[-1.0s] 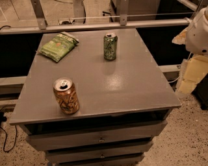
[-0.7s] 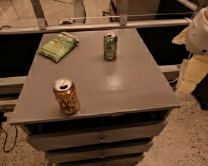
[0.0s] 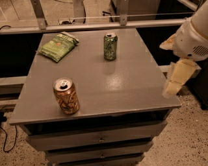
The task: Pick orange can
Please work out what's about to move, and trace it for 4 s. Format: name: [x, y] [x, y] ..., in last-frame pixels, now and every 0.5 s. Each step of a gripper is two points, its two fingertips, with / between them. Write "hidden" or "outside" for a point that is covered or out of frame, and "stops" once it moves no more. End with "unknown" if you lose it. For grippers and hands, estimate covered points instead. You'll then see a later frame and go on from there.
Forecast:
orange can: [67, 96] [67, 96] [67, 96] [67, 96] [67, 96] [67, 96] [66, 95] [70, 89] [80, 77]
robot gripper: [166, 96]/[160, 47] [139, 99]/[134, 54] [112, 103]/[108, 62] [90, 105]/[87, 68] [78, 108]/[78, 72] [66, 110]/[68, 76] [58, 104]/[60, 85] [62, 97]/[65, 80] [73, 83]/[75, 67]

